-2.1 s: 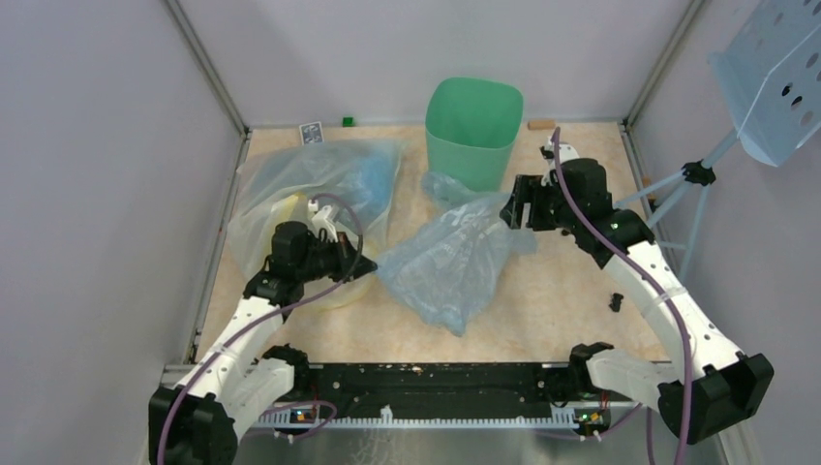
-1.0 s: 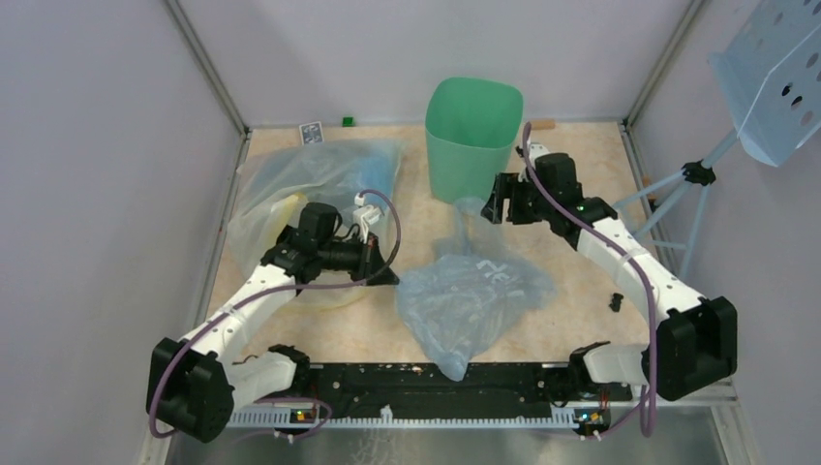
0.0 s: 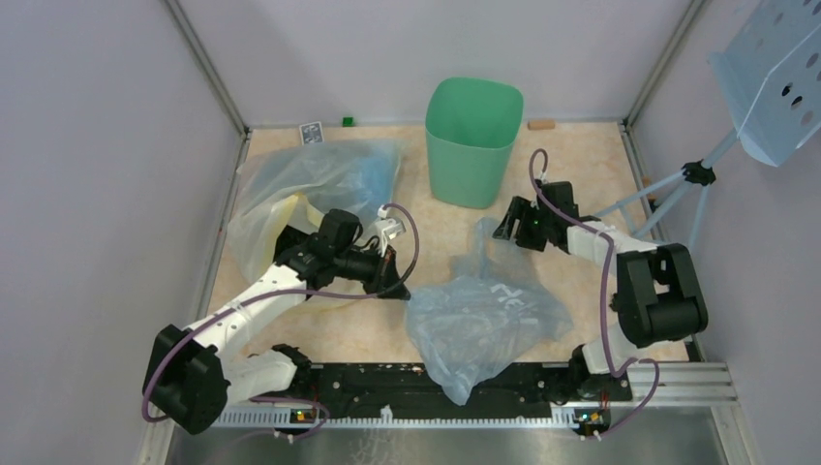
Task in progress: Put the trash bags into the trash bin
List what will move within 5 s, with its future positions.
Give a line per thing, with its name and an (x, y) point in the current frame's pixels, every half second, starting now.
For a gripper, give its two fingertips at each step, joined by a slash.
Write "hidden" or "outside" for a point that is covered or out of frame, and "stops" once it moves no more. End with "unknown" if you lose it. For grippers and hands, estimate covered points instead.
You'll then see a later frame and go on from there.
light blue plastic trash bag: (482, 319) (482, 317) (492, 273) (490, 267) (485, 232) (481, 233) (480, 234) (480, 234) (480, 234) (480, 240) (480, 251)
robot's left gripper: (410, 296)/(410, 296) (408, 294)/(408, 294) (399, 280)/(399, 280) (396, 254)/(396, 254) (385, 183)/(409, 181) (383, 233)/(408, 236) (394, 286)/(417, 281) (401, 276)/(425, 269) (413, 279)/(427, 275) (394, 256)/(394, 256) (386, 272)/(386, 272)
robot's right gripper: (495, 234)/(515, 242) (510, 236)/(511, 236) (575, 187)/(576, 187) (588, 176)/(588, 176) (576, 162)/(598, 183) (565, 226)/(586, 246) (562, 254)/(575, 288) (543, 256)/(546, 286) (542, 266)/(542, 266) (570, 258)/(570, 258) (564, 262)/(579, 277)

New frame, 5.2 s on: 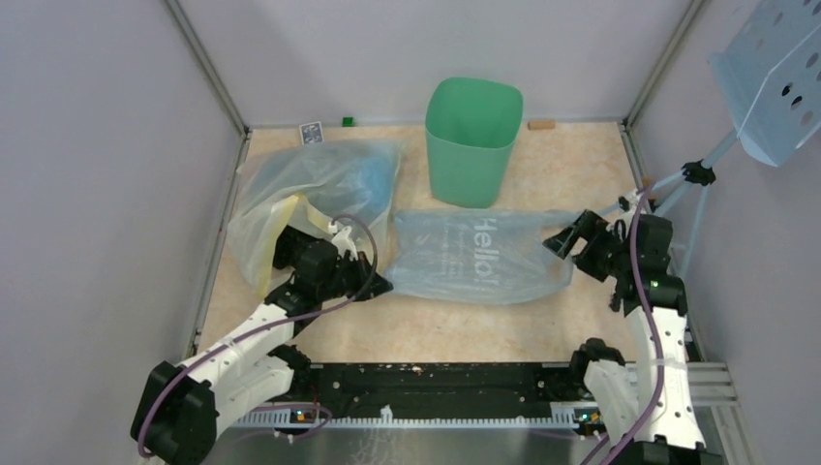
light blue plastic trash bag: (480, 256) (475, 265) (479, 272) (481, 279) (481, 286) (487, 264) (508, 189) (518, 140) (529, 154) stops
robot's left gripper: (392, 285)/(392, 285) (393, 307)/(393, 307) (392, 316)/(392, 316) (402, 329)/(402, 329) (397, 334)/(397, 334) (394, 322)/(394, 322) (446, 211)/(446, 211) (468, 106)/(468, 106) (461, 107)/(461, 107) (447, 110)/(468, 111) (421, 90)/(447, 91)
robot's right gripper: (545, 242)/(570, 257) (537, 218)/(572, 229) (506, 227)/(536, 225) (433, 245)/(457, 227) (421, 255)/(439, 233) (440, 237)/(441, 236) (479, 155)/(480, 154) (516, 59)/(517, 59) (481, 93)/(481, 93) (472, 128)/(472, 127) (469, 125)/(470, 125)

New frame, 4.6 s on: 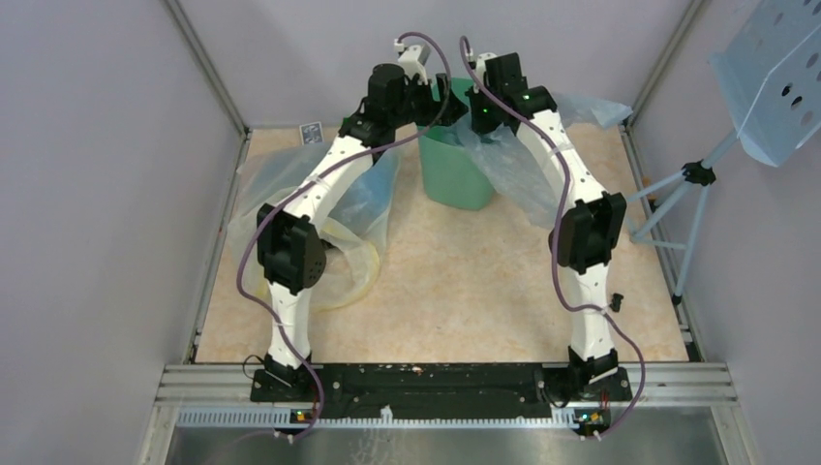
light blue plastic trash bag: (530, 154) (529, 160) (529, 162) (529, 188) (516, 234) (503, 255) (501, 257) (501, 258) (499, 247) (499, 222) (491, 210)
green trash bin: (466, 143) (466, 143) (464, 145) (465, 163) (459, 204) (453, 220) stops
robot's left gripper: (441, 106)/(465, 107) (416, 93)/(442, 95) (416, 115)/(435, 117) (427, 126)/(427, 126) (418, 178)/(418, 178) (402, 179)/(425, 184) (393, 171)/(424, 180) (396, 204)/(421, 218) (401, 257)/(418, 266) (406, 258)/(421, 267) (402, 225)/(421, 238)
robot's right gripper: (472, 128)/(472, 128) (469, 125)/(469, 125) (467, 126)/(468, 125) (465, 139)/(466, 139) (465, 185)/(466, 185) (445, 168)/(461, 164) (464, 166)/(489, 160) (492, 209)/(516, 200) (498, 204)/(498, 204) (455, 163)/(456, 163) (454, 142)/(487, 133)

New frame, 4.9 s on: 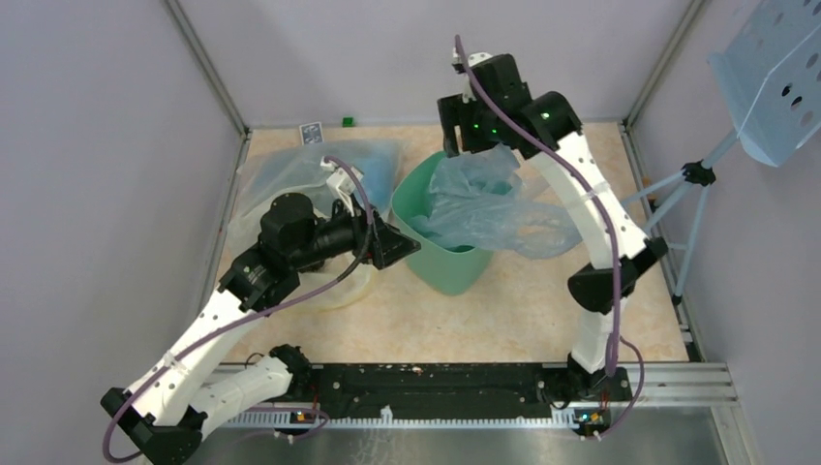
light blue plastic trash bag: (491, 211) (490, 209) (488, 208) (484, 205) (474, 198) (453, 192) (434, 197) (422, 207) (428, 209) (434, 218) (445, 207)
robot's left gripper: (401, 231)/(420, 243) (419, 203)/(440, 218) (445, 135)/(468, 166) (474, 124)/(490, 156) (480, 116)/(480, 116) (413, 107)/(413, 107) (381, 123)/(381, 123) (371, 156)/(371, 156) (378, 150)/(378, 150) (380, 156)/(380, 156) (388, 165)/(388, 165)
robot's right gripper: (446, 146)/(477, 137) (516, 163)/(556, 154) (531, 206)/(568, 199) (518, 215)/(551, 208) (497, 230)/(501, 227) (463, 275)/(465, 271) (438, 311)/(441, 306) (463, 311)/(470, 305) (473, 273)/(495, 254) (461, 201)/(482, 195) (488, 177)/(489, 177)

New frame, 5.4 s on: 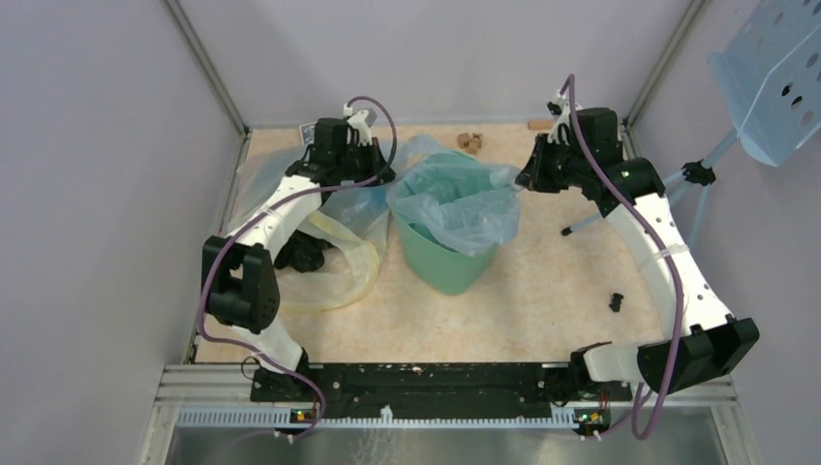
light blue plastic trash bag: (454, 199) (459, 205) (455, 203) (450, 202) (454, 209) (458, 209) (455, 210) (454, 211) (454, 215) stops
robot's left gripper: (396, 176)/(396, 176) (405, 188)/(405, 188) (407, 204)/(407, 204) (383, 213)/(384, 212) (368, 215)/(382, 211) (357, 169)/(378, 168) (379, 172)/(395, 175) (391, 176)/(391, 176) (403, 194)/(403, 194) stops
robot's right gripper: (518, 179)/(518, 179) (520, 192)/(521, 192) (507, 199)/(508, 199) (486, 176)/(495, 178) (513, 174)/(545, 177) (513, 231)/(539, 236) (504, 260)/(522, 266) (504, 275)/(505, 275) (491, 284)/(492, 284) (482, 296)/(485, 297) (490, 291)/(493, 292)

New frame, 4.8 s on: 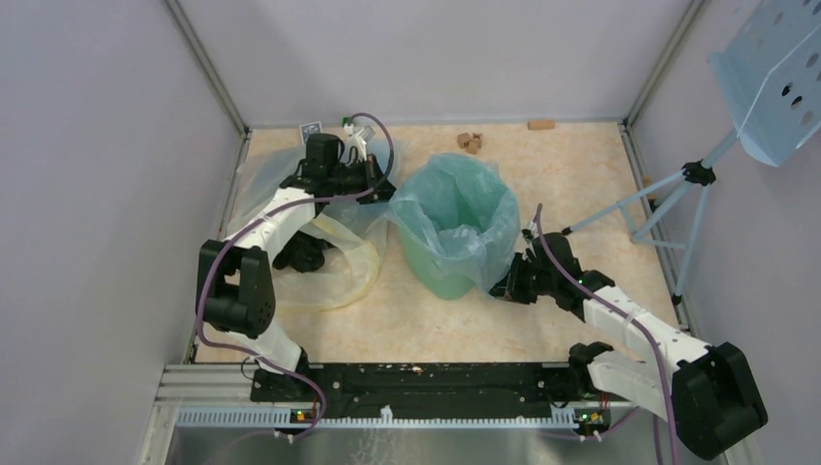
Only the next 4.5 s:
light blue plastic trash bag: (455, 220) (454, 216) (455, 208) (463, 204) stops
robot's left gripper: (403, 196)/(403, 196) (405, 212)/(405, 212) (410, 229)/(410, 229) (406, 229)/(406, 229) (413, 230)/(413, 230) (403, 225)/(405, 225) (407, 228)/(409, 227) (409, 225)/(409, 225) (413, 226)/(413, 226) (415, 228)/(415, 228)
robot's right gripper: (489, 293)/(492, 294) (487, 288)/(491, 289) (494, 242)/(498, 243) (506, 233)/(510, 235) (506, 251)/(511, 254) (516, 245)/(523, 249) (540, 226)/(541, 226) (489, 172)/(489, 172) (472, 228)/(472, 228) (469, 245)/(469, 245)

